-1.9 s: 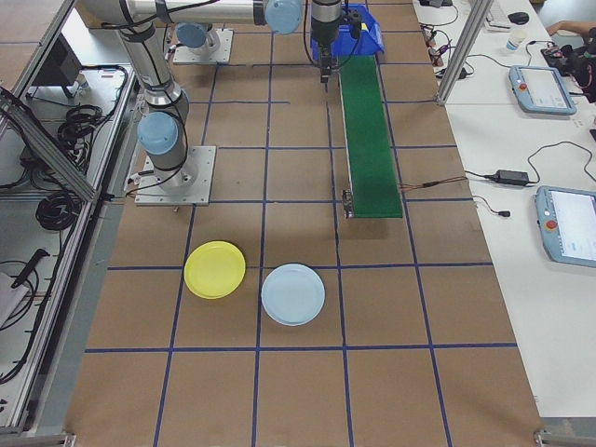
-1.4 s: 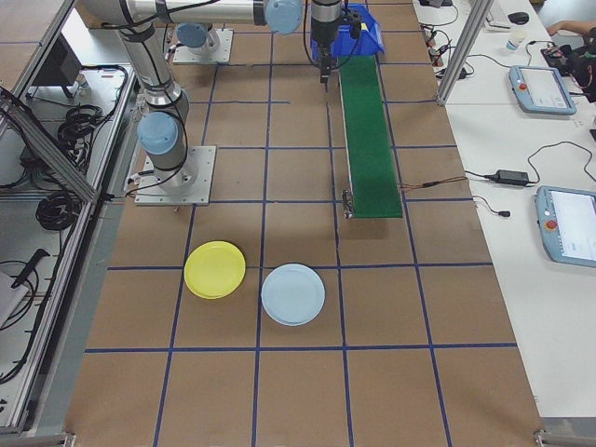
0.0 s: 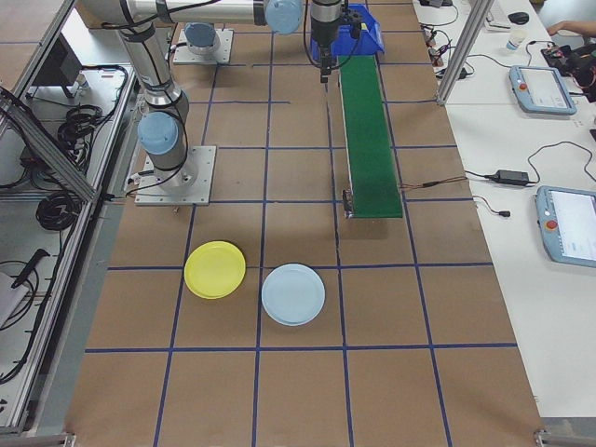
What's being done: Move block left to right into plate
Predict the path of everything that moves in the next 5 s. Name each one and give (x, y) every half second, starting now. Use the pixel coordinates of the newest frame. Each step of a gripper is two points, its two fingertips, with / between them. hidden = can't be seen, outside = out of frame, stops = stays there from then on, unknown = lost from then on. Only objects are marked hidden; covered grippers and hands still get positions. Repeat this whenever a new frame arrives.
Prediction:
robot's left gripper: (335, 12)/(341, 22) (333, 21)/(338, 32) (330, 25)/(333, 35) (328, 34)/(329, 40) (330, 35)/(330, 38) (340, 16)/(340, 20) (346, 2)/(345, 5) (352, 30)/(351, 33) (356, 39)/(355, 46) (358, 27)/(358, 36) (355, 2)/(357, 11)
robot's right gripper: (321, 63)/(324, 82) (322, 63)/(324, 82) (322, 63)/(324, 82) (322, 63)/(324, 82) (322, 64)/(324, 83) (322, 64)/(324, 83) (322, 65)/(324, 84) (323, 67)/(325, 86) (323, 69)/(326, 88) (323, 70)/(326, 89) (328, 83)/(329, 103)

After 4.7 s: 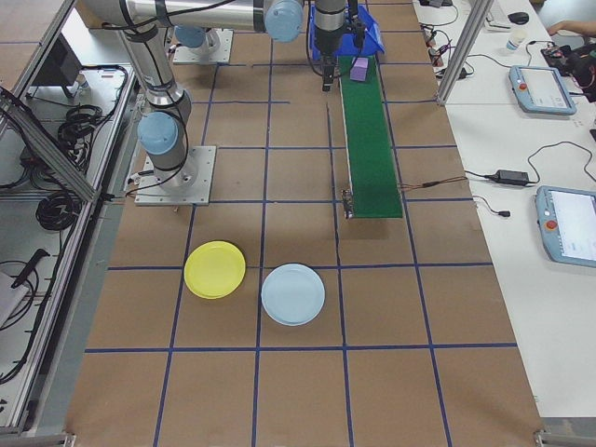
purple block: (359, 69) hidden hidden hidden hidden hidden hidden hidden (364, 118) (365, 123) (366, 129)
yellow block: hidden hidden hidden (359, 31) (360, 26) (362, 20) (363, 19) (361, 36) (360, 54) (360, 62) (361, 67)
robot's left gripper: (357, 17)/(358, 26) (354, 1)/(357, 10) (360, 15)/(365, 23) (364, 32)/(368, 37) (364, 34)/(366, 36) (369, 12)/(371, 14) (368, 22)/(369, 24) (362, 39)/(366, 44) (361, 45)/(365, 52) (348, 18)/(353, 28) outside/(334, 1)
robot's right gripper: (324, 71)/(326, 90) (333, 95)/(332, 116) (349, 117)/(346, 138) (353, 127)/(351, 148) (359, 133)/(357, 154) (367, 137)/(365, 158) (373, 137)/(370, 159) (375, 135)/(372, 157) (376, 130)/(371, 154) (376, 127)/(372, 151) (378, 124)/(372, 147)

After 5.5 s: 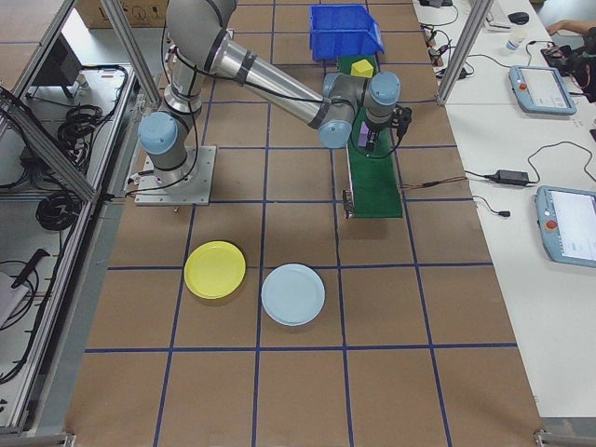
purple block: (367, 136) (369, 147) (370, 158) (366, 179) (341, 230) (308, 266) (282, 294) stops
yellow block: (362, 72) (363, 77) (364, 82) (364, 87) (365, 93) (366, 100) (367, 106) (368, 112) (369, 120) (370, 127) (372, 137)
robot's right gripper: (377, 123)/(371, 147) (377, 127)/(371, 149) (372, 148)/(371, 154) (374, 174)/(373, 179) (337, 236)/(336, 243) (299, 264)/(291, 292) (297, 266)/(288, 294) (340, 204)/(335, 229) (365, 137)/(363, 160) (364, 109)/(367, 131) (368, 126)/(373, 136)

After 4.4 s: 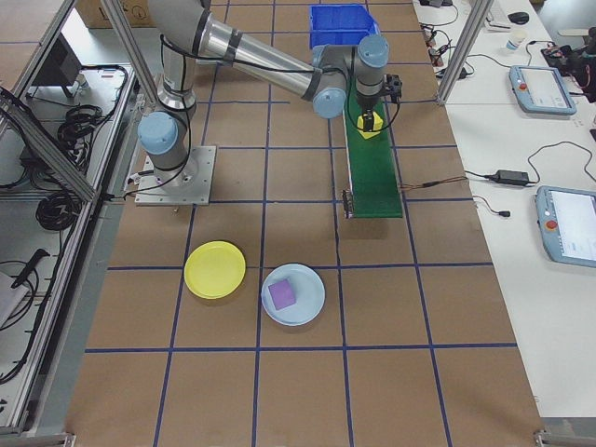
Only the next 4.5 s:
yellow block: (370, 126) (371, 136) (373, 146) (330, 184) (275, 230) (239, 258) (217, 273) (209, 278) stops
robot's right gripper: (364, 108)/(367, 130) (367, 122)/(373, 136) (374, 138)/(376, 142) (362, 176)/(362, 181) (291, 227)/(291, 232) (223, 252)/(219, 270) (218, 254)/(208, 284) (244, 231)/(233, 259) (285, 149)/(274, 172) (299, 67)/(292, 84)

